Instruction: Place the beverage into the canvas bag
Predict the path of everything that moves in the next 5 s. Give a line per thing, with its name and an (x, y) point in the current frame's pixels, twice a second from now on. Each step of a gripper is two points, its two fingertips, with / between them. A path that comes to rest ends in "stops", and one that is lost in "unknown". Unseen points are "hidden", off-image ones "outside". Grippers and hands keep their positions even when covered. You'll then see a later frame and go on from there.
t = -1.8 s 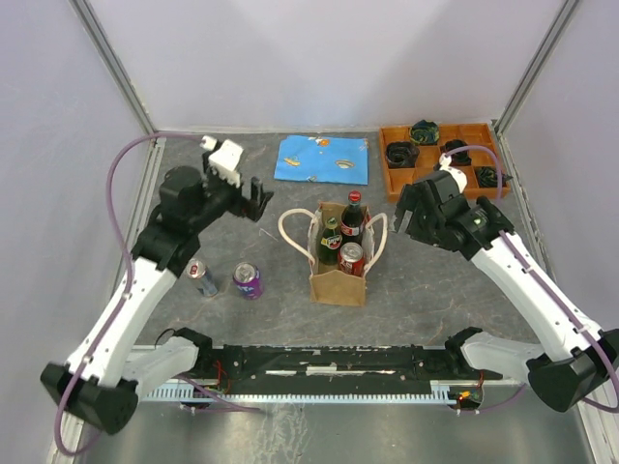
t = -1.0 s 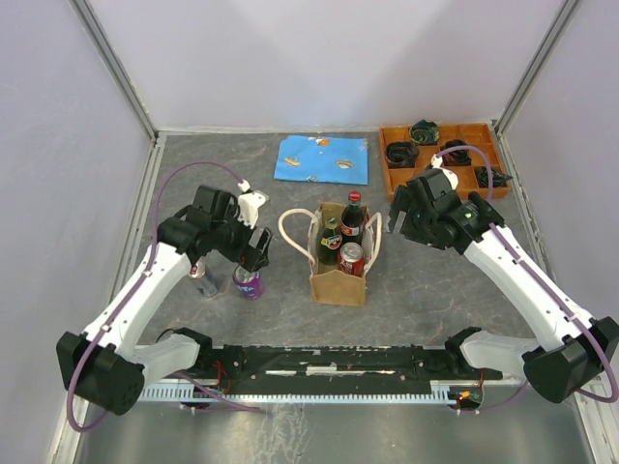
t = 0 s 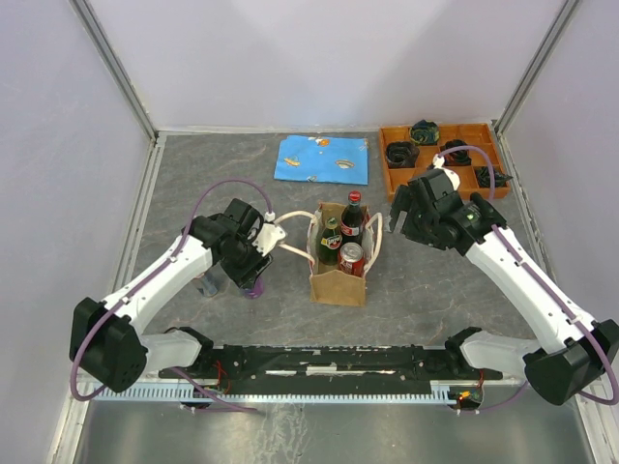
purple soda can: (249, 280) (249, 280) (250, 279) (250, 280) (241, 272) (238, 213) (271, 193) (320, 237) (329, 253) (327, 262) (328, 267)
robot's left gripper: (240, 272)/(250, 285) (237, 267)/(252, 286) (239, 265)/(258, 288) (243, 266)/(257, 283) (230, 259)/(246, 275) (213, 206)/(234, 220) (278, 159)/(296, 177) (309, 216)/(320, 237) (318, 230)/(328, 251) (317, 247)/(326, 267) (318, 252)/(327, 271)

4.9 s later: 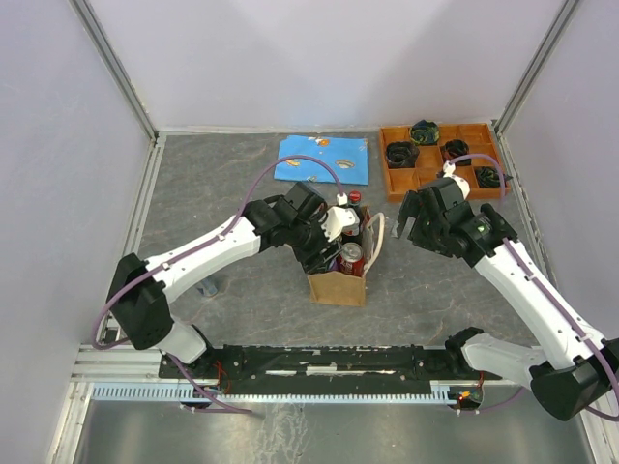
slim silver-blue can: (201, 277) (201, 277) (201, 277) (201, 277) (201, 277) (201, 277) (201, 277) (204, 258) (246, 150) (348, 210) (351, 246)
robot's left gripper: (318, 251)/(327, 271) (320, 255)/(329, 274) (318, 250)/(331, 278) (304, 222)/(320, 254) (206, 213)/(233, 233) (177, 263)/(201, 283) (182, 267)/(205, 286) (187, 267)/(202, 279) (231, 127)/(248, 141) (331, 198)/(338, 218) (338, 229)/(341, 251)
robot's right gripper: (394, 231)/(428, 243) (396, 233)/(430, 245) (399, 233)/(433, 246) (399, 234)/(432, 246) (390, 233)/(423, 245) (388, 234)/(420, 245) (389, 235)/(421, 246) (389, 235)/(422, 246) (388, 235)/(421, 247) (398, 239)/(431, 251) (405, 247)/(439, 260)

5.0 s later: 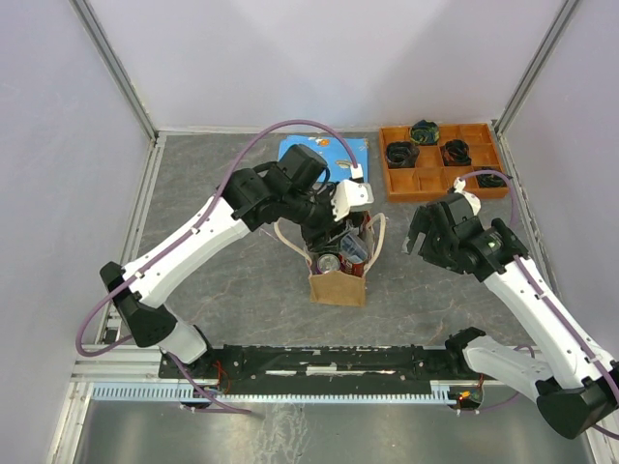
slim silver-blue can: (351, 246) (350, 254) (345, 264) (342, 268) (344, 268) (346, 267) (346, 266) hidden hidden hidden hidden
robot's left gripper: (337, 228)/(341, 250) (339, 235)/(341, 257) (340, 248)/(339, 270) (343, 260)/(340, 281) (344, 263)/(341, 283) (346, 257)/(343, 275) (347, 258)/(344, 276) (347, 266)/(347, 284) (345, 269)/(347, 289) (350, 265)/(353, 291) (354, 260)/(357, 288)
robot's right gripper: (405, 247)/(439, 260) (409, 248)/(443, 261) (412, 249)/(447, 262) (415, 250)/(450, 263) stops

